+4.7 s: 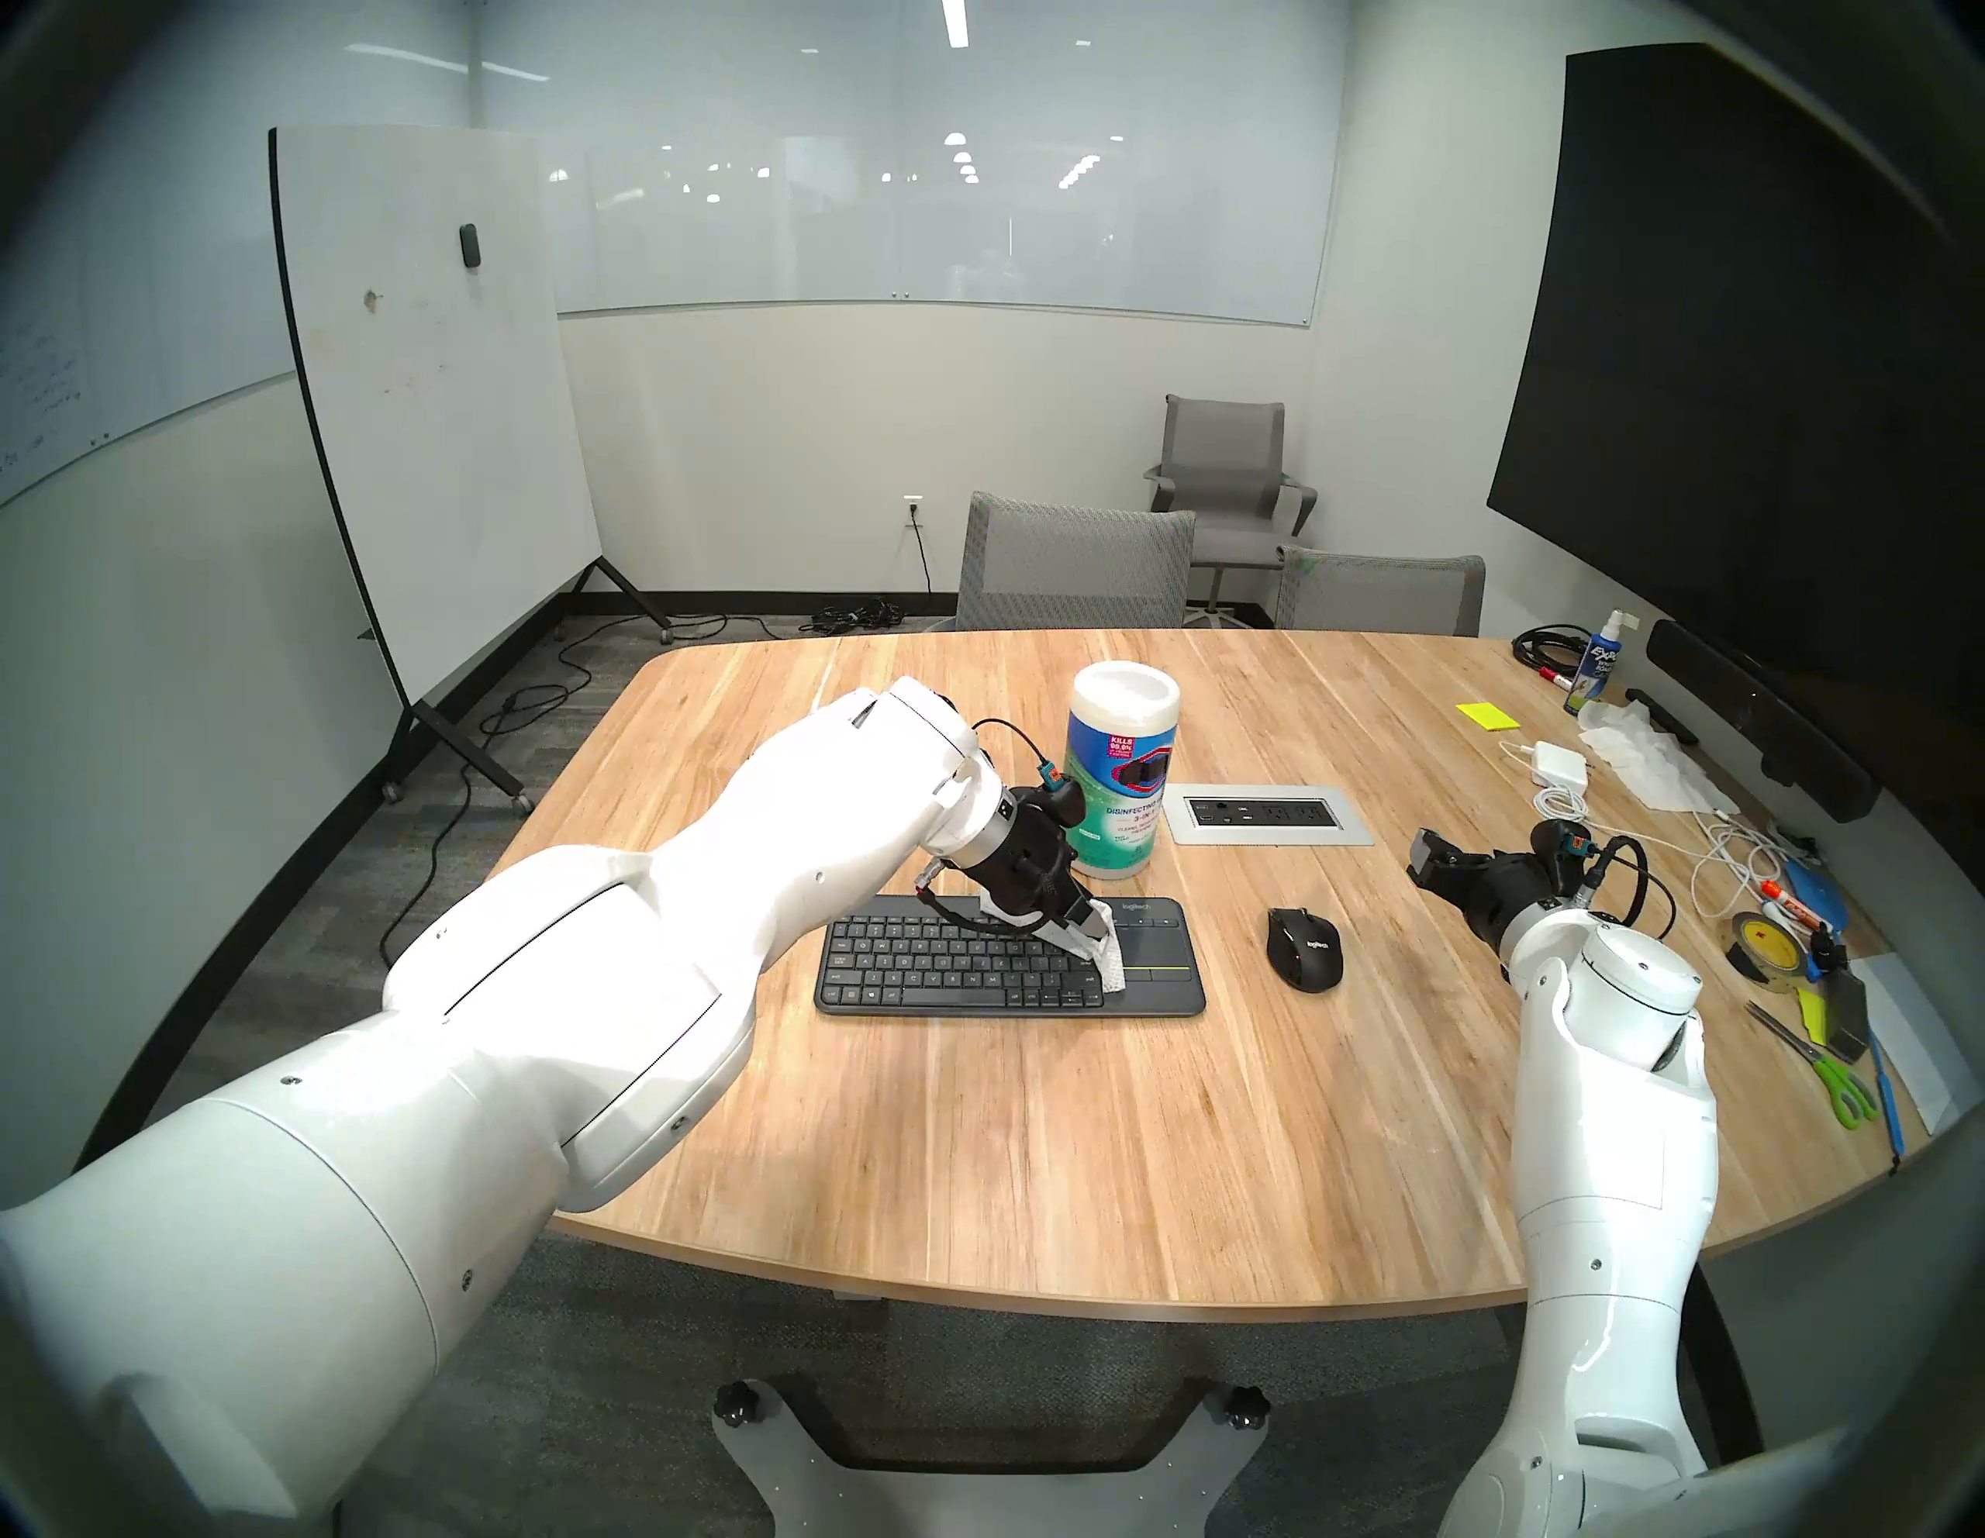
white disinfecting wipe: [1073, 940] [1096, 936] [1120, 933] [1158, 919] [1196, 904] [1234, 890] [1214, 915] [1193, 940] [1172, 964] [1148, 971] [1128, 976]
robot's left gripper: [1105, 928]/[1107, 930] [1128, 918]/[1130, 920] [1168, 923]/[1170, 925] [1198, 911]/[1200, 912] [1240, 877]/[1242, 878] [1270, 843]/[1272, 845] [1273, 887]/[1275, 888] [1187, 959]/[1188, 961] [1127, 958]/[1129, 959] [1048, 999]/[1049, 1001] [1044, 987]/[1045, 988]

